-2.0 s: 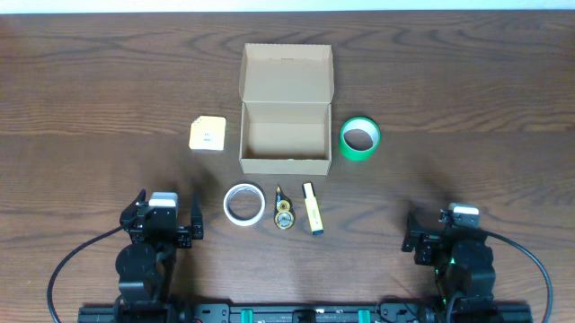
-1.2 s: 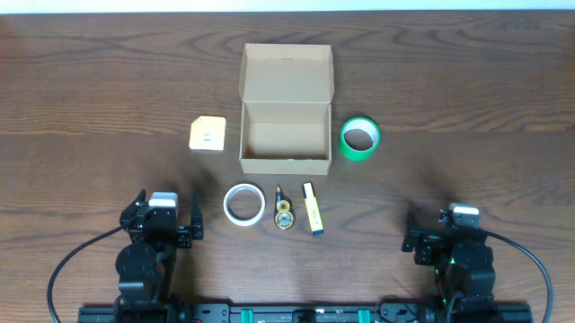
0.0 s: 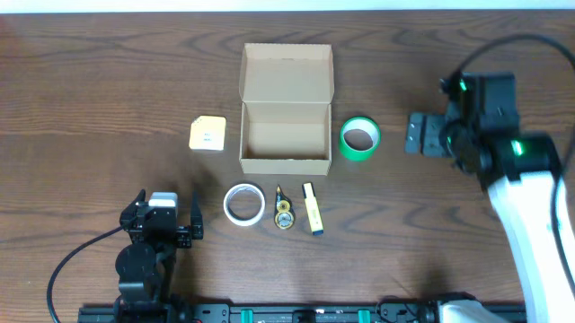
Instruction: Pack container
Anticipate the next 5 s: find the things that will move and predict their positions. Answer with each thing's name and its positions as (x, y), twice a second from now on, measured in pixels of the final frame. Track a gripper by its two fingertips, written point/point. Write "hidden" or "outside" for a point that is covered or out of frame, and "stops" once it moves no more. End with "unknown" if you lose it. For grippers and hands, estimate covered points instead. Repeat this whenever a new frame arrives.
green tape roll: (359, 138) (359, 138) (359, 138) (358, 128) (340, 109) (300, 123) (296, 133) stops
robot's right gripper: (407, 126)/(459, 128) (376, 116)/(418, 119) (365, 135)/(396, 139) (374, 136)/(375, 136) (350, 73)/(351, 73) (307, 115)/(308, 114) (303, 119)/(303, 118) (295, 122)/(308, 104) (335, 153)/(359, 137) (323, 217)/(358, 213) (311, 213)/(345, 218)

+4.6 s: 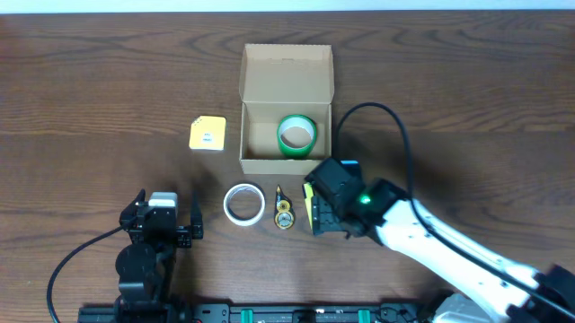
yellow highlighter: (313, 208) (315, 209) (316, 209) (321, 217) (325, 224) hidden hidden hidden (303, 138) stops
robot's right gripper: (318, 216)/(353, 216) (307, 210)/(341, 215) (312, 214)/(333, 217) (318, 217)/(326, 218) (330, 232)/(338, 233) (314, 159)/(322, 158) (304, 135)/(311, 132) (295, 131)/(316, 123) (300, 223)/(337, 212) (265, 223)/(302, 216) (268, 217)/(304, 212)

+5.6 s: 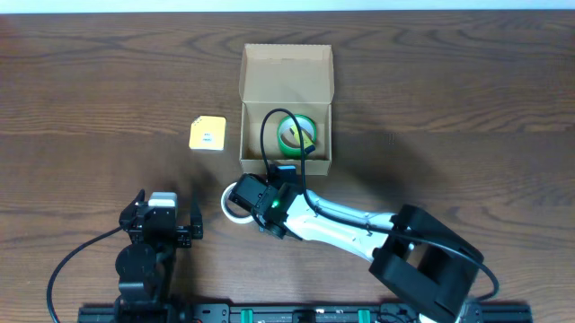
robot's right gripper: (274, 215)/(294, 214) (275, 220)/(293, 218) (276, 221)/(294, 219) (281, 160)/(301, 157) (296, 122)/(314, 117) (299, 138)/(316, 132) (290, 139)/(321, 129) (308, 142)/(359, 120) (376, 196)/(432, 179) (401, 206)/(452, 204) (398, 216)/(444, 214)

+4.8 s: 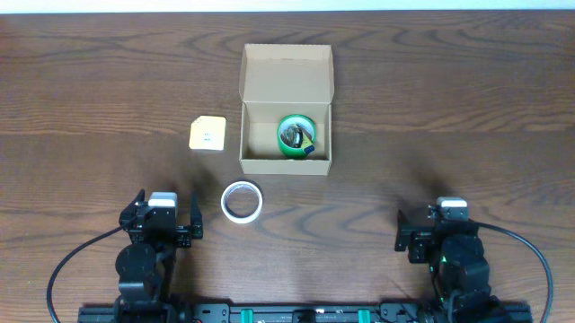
yellow sticky note pad: (208, 133) (208, 133) (208, 133) (208, 133) (208, 133) (208, 133) (208, 133) (208, 133) (208, 133) (206, 126) (201, 108)
robot's left gripper: (145, 192)/(192, 194) (145, 192)/(192, 194) (142, 192)/(190, 194) (149, 135)/(195, 134) (169, 108)/(211, 104) (180, 122)/(218, 118) (184, 136)/(221, 135) (186, 134)/(222, 135) (190, 135)/(227, 137) (195, 135)/(223, 136) (186, 111)/(216, 112)

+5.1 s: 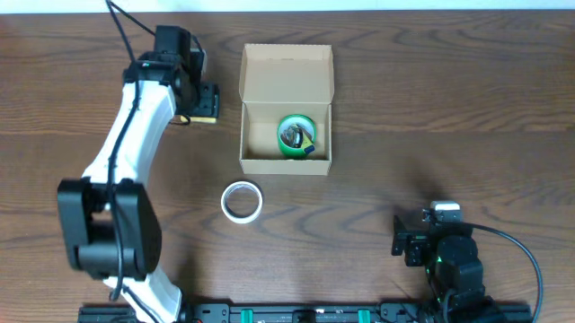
yellow sticky note pad: (199, 104) (201, 84) hidden hidden hidden (268, 130) stops
robot's left gripper: (183, 104)/(213, 105) (212, 86)/(242, 92) (266, 116)/(293, 123) (258, 125)/(284, 129) (254, 125)/(289, 129) (244, 106)/(288, 111) (208, 160)/(255, 158) (200, 220)/(233, 190) (209, 227)/(235, 197) (222, 227)/(240, 207) (235, 213)/(236, 212)

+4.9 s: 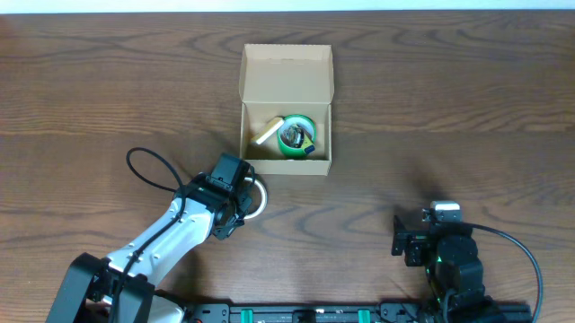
white tape roll: (246, 198) (232, 192) (253, 137) (268, 113) (270, 127) (268, 135) (266, 144) stops
robot's left gripper: (235, 213)/(236, 212) (219, 206)/(220, 205) (234, 131)/(235, 131) (258, 122)/(258, 122) (254, 139)/(255, 138) (251, 147)/(260, 141) (242, 131)/(269, 112) (185, 94)/(231, 70) (166, 106)/(216, 83) (157, 113)/(206, 89) (144, 95)/(178, 62)
robot's right gripper: (396, 218)/(442, 216) (396, 218)/(442, 216) (396, 218)/(442, 216) (396, 218)/(442, 216) (396, 218)/(442, 216) (396, 218)/(442, 216) (396, 218)/(442, 216) (396, 218)/(442, 216) (396, 218)/(442, 216) (402, 190)/(452, 186) (378, 101)/(428, 90)

